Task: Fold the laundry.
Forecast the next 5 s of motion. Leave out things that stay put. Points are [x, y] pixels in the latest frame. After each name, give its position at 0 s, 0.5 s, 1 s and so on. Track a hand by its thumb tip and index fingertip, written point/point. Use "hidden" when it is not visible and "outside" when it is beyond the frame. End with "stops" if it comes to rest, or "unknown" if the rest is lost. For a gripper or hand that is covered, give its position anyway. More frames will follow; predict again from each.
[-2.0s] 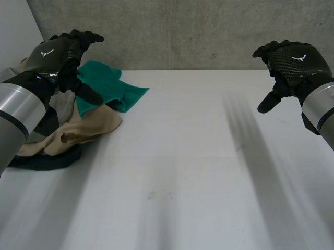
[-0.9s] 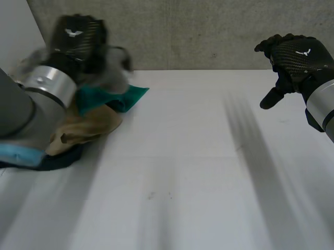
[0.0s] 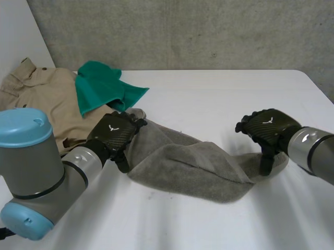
gray towel: [190, 161] [189, 161] [188, 136] [191, 122] [192, 52] [188, 89] [184, 128] [184, 133] [184, 134] [185, 136] [191, 143]
left robot hand: [126, 170]/[146, 123] [103, 158]/[120, 110] [114, 146]/[131, 103] [145, 148]/[158, 115] outside [136, 129]/[147, 103] [120, 151]/[132, 111] [108, 153]/[119, 122] [105, 148]/[115, 125] [105, 142]/[114, 125] [96, 153]/[106, 137]
right robot hand: [264, 173]/[236, 130] [183, 168]/[173, 139] [198, 96]/[190, 81] [213, 97]/[205, 82] outside [248, 130]/[236, 107] [249, 144]/[236, 121] [249, 148]/[236, 124] [257, 150]/[243, 129] [266, 153]/[251, 135] [285, 152]/[274, 140]

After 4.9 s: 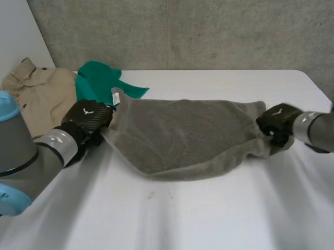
gray towel: [189, 136] [201, 170] [193, 29] [194, 105] [201, 143] [205, 139] [205, 137] [213, 138] [231, 138] [222, 140] [207, 143]
left robot hand: [99, 143]/[108, 127] [85, 196]/[100, 180] outside [97, 164]/[108, 147] [106, 147]/[115, 130] [119, 118]/[126, 103] [113, 128]/[123, 92] [112, 141]/[122, 96] [107, 139]/[117, 91] [114, 138]/[125, 88] [124, 137]/[137, 87]
right robot hand: [275, 145]/[265, 133] [325, 180]/[309, 168] outside [317, 171]/[303, 158] [306, 150]/[291, 135] [289, 120]/[280, 103] [300, 142]/[283, 107] [318, 147]/[308, 129] [262, 116]/[245, 98] [242, 118]/[223, 96] [236, 130]/[218, 106]

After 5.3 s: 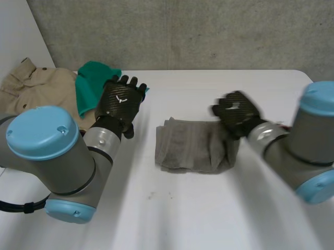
gray towel: [197, 145] [185, 146] [178, 147] [179, 147] [183, 143] [210, 131] [250, 120] [290, 108] [317, 108] stops
left robot hand: [129, 136]/[144, 86] [147, 147]/[157, 98] [158, 157]/[168, 110] [161, 155]/[182, 107] [163, 144]/[195, 93] [161, 145]/[193, 94] [160, 144]/[192, 94] [159, 144]/[191, 93] [157, 146]/[188, 95] [152, 124]/[180, 70] [63, 137]/[81, 97]
right robot hand: [232, 137]/[214, 112] [214, 149]/[197, 115] [205, 157]/[190, 117] [207, 166]/[193, 125] [206, 165]/[198, 133] [228, 136]/[225, 120] [268, 122]/[266, 106] [308, 108]/[307, 93] outside outside [242, 128]/[223, 82]

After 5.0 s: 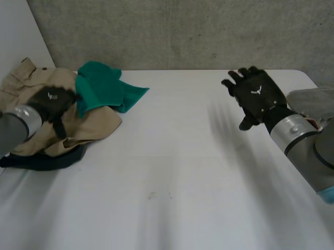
khaki shorts: [52, 110] [50, 106] [95, 129] [151, 159] [160, 152] [138, 120] [193, 147] [193, 147] [193, 147] [191, 147] [190, 160]
left robot hand: [63, 137]/[81, 97] [63, 140]/[73, 118] [82, 147]/[92, 119] [104, 157]/[118, 114] [105, 125]/[117, 88] [91, 67]/[96, 49] [221, 156]/[258, 108] [160, 148]/[184, 103] [118, 144]/[130, 112] [120, 146]/[130, 130] [113, 179]/[129, 161]
right robot hand: [242, 128]/[223, 82] [244, 141]/[225, 96] [244, 147]/[223, 103] [242, 153]/[220, 109] [240, 156]/[218, 112] [239, 158]/[216, 114] [273, 143]/[256, 99] [253, 133]/[237, 94] [224, 138]/[212, 108] [234, 146]/[222, 127] [267, 172]/[248, 157]

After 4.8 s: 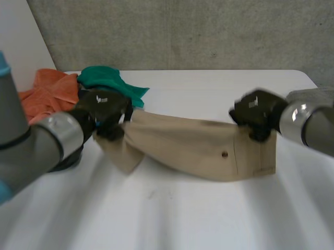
khaki shorts: [189, 146] [190, 180] [185, 178] [182, 149] [180, 119] [183, 138] [190, 189] [184, 191] stops
left robot hand: [115, 137]/[126, 122] [110, 241]/[134, 219] [113, 217]/[138, 196] [118, 176]/[138, 154] [122, 135]/[138, 112] [117, 166]/[140, 135] [105, 244]/[143, 203] [117, 181]/[147, 134] [116, 230]/[145, 192] [119, 249]/[145, 216] [123, 239]/[147, 201]
right robot hand: [258, 139]/[241, 124] [280, 221]/[259, 208] [295, 192]/[275, 178] [279, 156]/[261, 139] [262, 121]/[248, 101] [273, 146]/[250, 121] [303, 211]/[261, 181] [273, 191]/[239, 144] [271, 205]/[242, 172] [266, 221]/[238, 192] [264, 227]/[233, 196]

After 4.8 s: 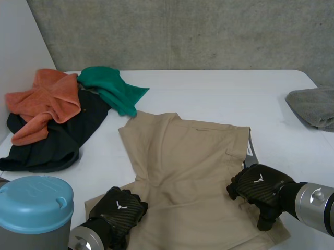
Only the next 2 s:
left robot hand: [120, 249]/[145, 210] [127, 223]/[150, 187] [126, 215]/[148, 180] [127, 207]/[147, 173] [128, 200]/[147, 166]
right robot hand: [263, 228]/[232, 197] [265, 226]/[233, 194] [267, 235]/[233, 199] [268, 235]/[234, 198] [269, 229]/[235, 192]

